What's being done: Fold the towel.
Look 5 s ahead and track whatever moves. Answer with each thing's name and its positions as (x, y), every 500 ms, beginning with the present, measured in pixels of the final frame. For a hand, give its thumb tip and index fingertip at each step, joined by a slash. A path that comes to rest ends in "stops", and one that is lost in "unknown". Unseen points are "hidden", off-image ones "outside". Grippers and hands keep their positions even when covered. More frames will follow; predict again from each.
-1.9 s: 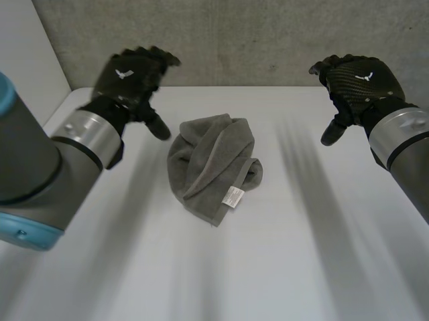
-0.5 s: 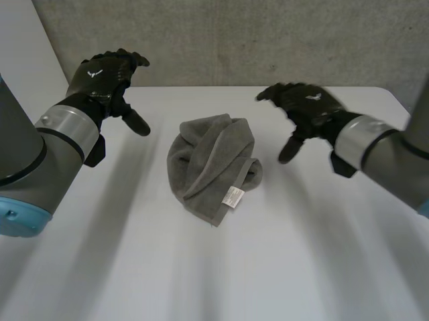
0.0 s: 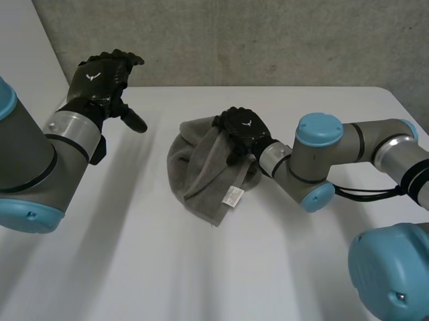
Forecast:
gray towel: (213, 165) (214, 160) (223, 201) (216, 213) (215, 207) (231, 132) (248, 57) (235, 148) (228, 202) (235, 195) (242, 182)
left robot hand: (143, 129)/(143, 63) (142, 130)/(142, 64) (135, 105)/(134, 24) (156, 194)/(167, 125) (170, 245)/(190, 189) (157, 146)/(171, 108) (144, 47)/(153, 27) (147, 163)/(164, 129) (147, 235)/(168, 195) (143, 231)/(162, 194) (134, 204)/(148, 170)
right robot hand: (231, 161)/(214, 124) (237, 122)/(228, 102) (210, 175)/(198, 147) (253, 202)/(228, 168) (290, 206)/(256, 169) (305, 117)/(281, 92) (320, 28)/(305, 15) (309, 157)/(278, 119) (304, 221)/(272, 182) (330, 189)/(312, 173) (367, 165)/(355, 153)

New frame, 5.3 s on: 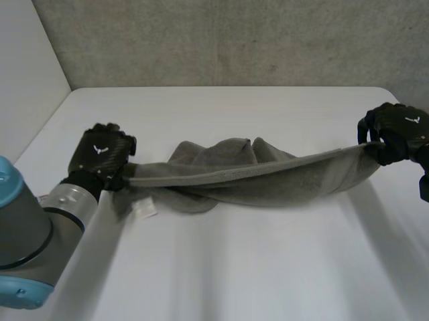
gray towel: (241, 177) (233, 187) (233, 131) (229, 90) (221, 162) (223, 166) (223, 167) (221, 84) (218, 105) (222, 161) (222, 165)
left robot hand: (122, 184)/(133, 152) (121, 199)/(131, 175) (126, 214)/(136, 191) outside (119, 181)/(129, 155) (110, 194)/(120, 165) (103, 191)/(117, 164) (86, 70)/(97, 56) (84, 93)/(93, 77) (103, 152)/(113, 131) (114, 149)/(125, 131)
right robot hand: (373, 152)/(362, 142) (369, 165)/(355, 153) (361, 166)/(345, 154) outside (354, 163)/(343, 152) (367, 171)/(356, 160) (363, 169)/(351, 159) (351, 78)/(338, 61) (356, 105)/(346, 91) (356, 149)/(343, 137) (344, 143)/(329, 130)

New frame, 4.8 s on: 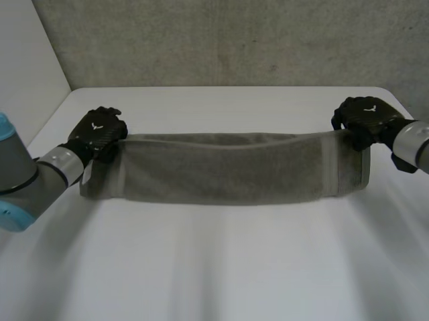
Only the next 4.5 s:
gray towel: (225, 168) (221, 162) (221, 160) (221, 162) (221, 162) (221, 162) (249, 166) (279, 170) (234, 178) (232, 179)
left robot hand: (113, 155)/(125, 136) (116, 144)/(125, 127) (111, 145)/(121, 117) (96, 152)/(108, 101) (93, 172)/(105, 117) (92, 184)/(103, 128) (92, 185)/(101, 128) (92, 186)/(101, 128) (95, 187)/(104, 130) (176, 186)/(197, 127)
right robot hand: (354, 143)/(337, 129) (337, 140)/(323, 127) (335, 137)/(321, 112) (338, 137)/(322, 85) (341, 174)/(327, 138) (347, 185)/(332, 169) (384, 169)/(374, 154) (394, 128)/(383, 113) (205, 202)/(178, 175) (281, 213)/(251, 164)

